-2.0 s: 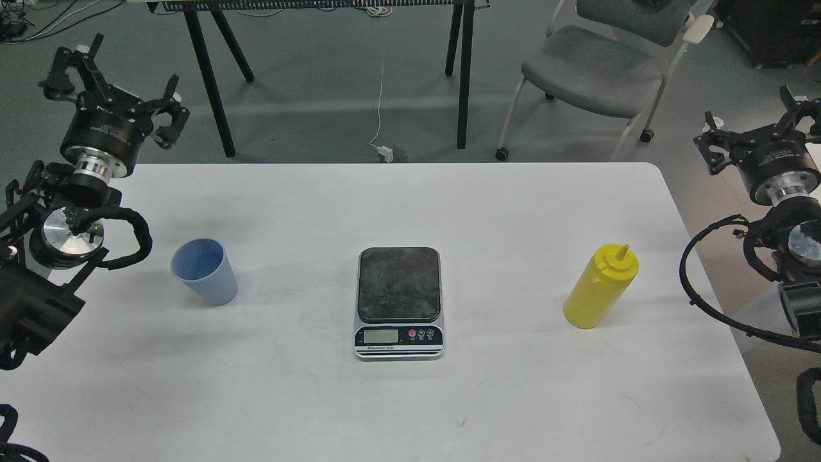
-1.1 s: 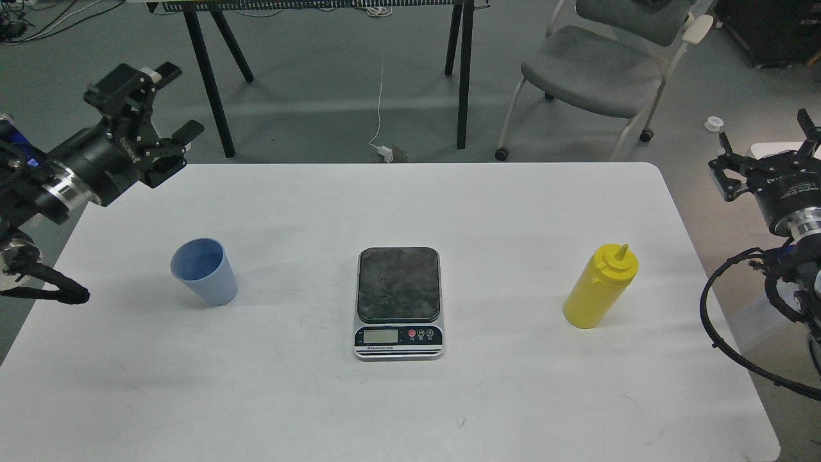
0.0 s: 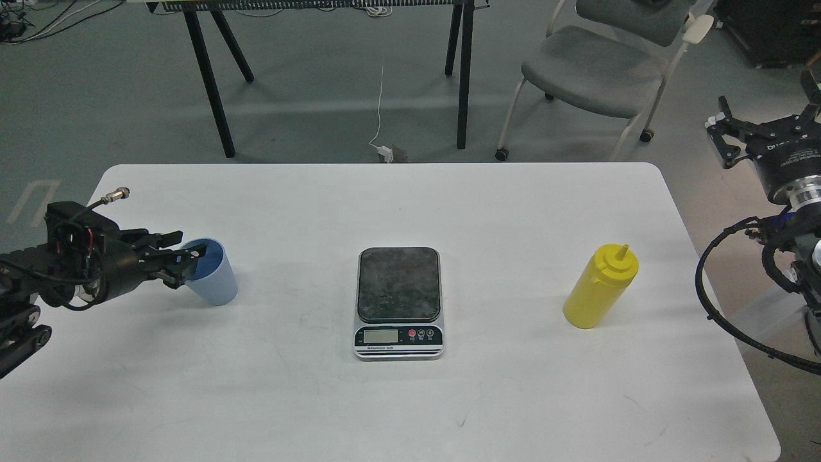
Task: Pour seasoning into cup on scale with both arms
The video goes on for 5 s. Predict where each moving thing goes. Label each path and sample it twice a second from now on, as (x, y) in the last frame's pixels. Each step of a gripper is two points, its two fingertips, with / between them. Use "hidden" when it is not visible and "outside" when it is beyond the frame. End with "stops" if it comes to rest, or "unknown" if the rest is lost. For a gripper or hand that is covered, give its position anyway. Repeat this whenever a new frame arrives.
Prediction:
blue plastic cup: (208, 272) (212, 266) (305, 215) (410, 259) (409, 264) (403, 272) stops
robot's left gripper: (200, 246)/(189, 241) (194, 245)/(194, 245) (297, 189)/(297, 189) (405, 232)/(405, 232) (404, 238)/(401, 234) (404, 256)/(385, 232) (444, 139)/(409, 143) outside/(268, 12) (118, 68)/(182, 99) (93, 68)/(158, 101) (72, 82)/(138, 114)
robot's right gripper: (804, 73)/(728, 94) (807, 77)/(731, 99) outside/(761, 121) outside/(793, 133) outside/(788, 132) outside/(789, 140) outside/(777, 162) (774, 270)/(706, 290) (693, 290)/(633, 308) (663, 312)/(605, 323) (655, 277)/(597, 288)

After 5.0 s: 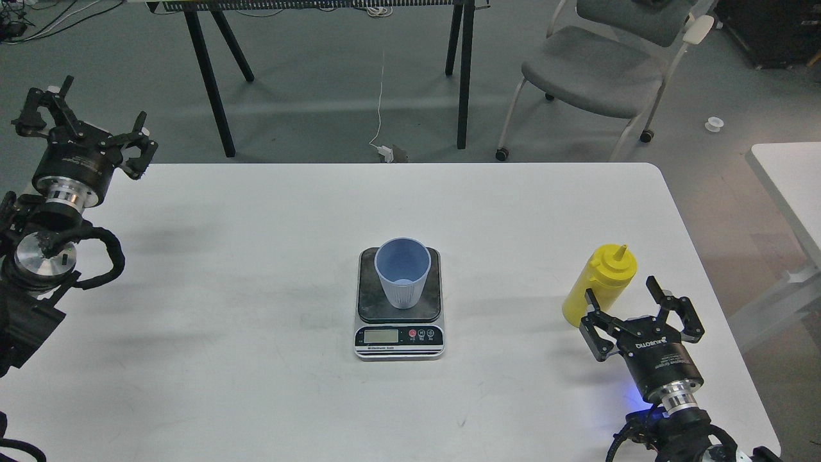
yellow squeeze bottle: (600, 286) (600, 286) (599, 282) (613, 219) (576, 164) (491, 155) (410, 147) (394, 165) (399, 158) (448, 116) (560, 116)
robot's left gripper: (72, 82)/(138, 114) (59, 81)/(127, 115) (58, 87)/(125, 120) (54, 75)/(123, 109) (98, 92)/(161, 122) (107, 94)/(170, 122) (112, 93)/(174, 122) (112, 94)/(175, 122) (111, 94)/(174, 123) (109, 96)/(171, 125) (116, 97)/(178, 125)
robot's right gripper: (653, 277)/(596, 288) (633, 281)/(580, 289) (603, 256)/(585, 259) (622, 196)/(604, 202) (566, 93)/(554, 108) (438, 122)/(444, 130) (374, 149)/(385, 149) (362, 165)/(374, 162) (359, 168)/(371, 163) (418, 100)/(428, 101) (564, 53)/(561, 69)

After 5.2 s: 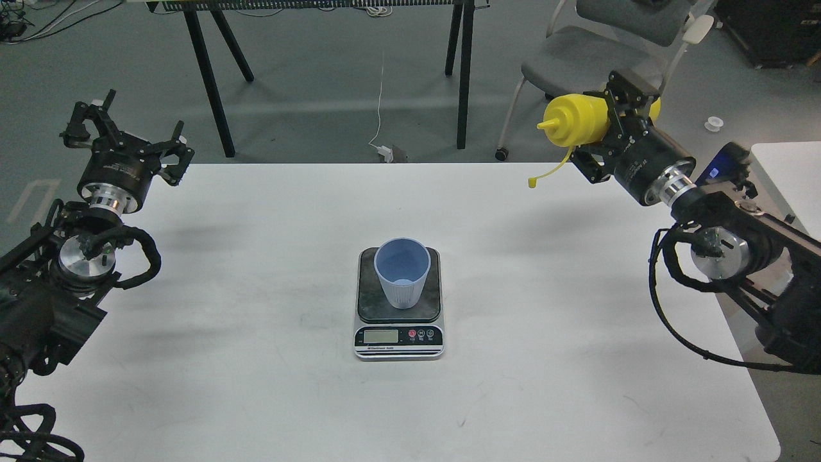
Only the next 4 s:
yellow squeeze bottle: (600, 117) (615, 182) (612, 227) (597, 250) (595, 266) (594, 272) (600, 282) stops
robot's left gripper: (114, 96)/(176, 124) (132, 99)/(192, 127) (134, 100)/(194, 128) (133, 98)/(193, 127) (135, 88)/(196, 117) (136, 89)/(196, 119) (131, 82)/(194, 113) (124, 85)/(188, 116) (107, 86)/(172, 118)
robot's right gripper: (579, 89)/(571, 104) (608, 153)/(592, 162) (618, 206)/(602, 210) (599, 227)/(581, 232) (615, 244)/(565, 256) (614, 244)/(562, 255) (633, 282)/(578, 294) (696, 285)/(636, 301) (808, 114)/(729, 140)

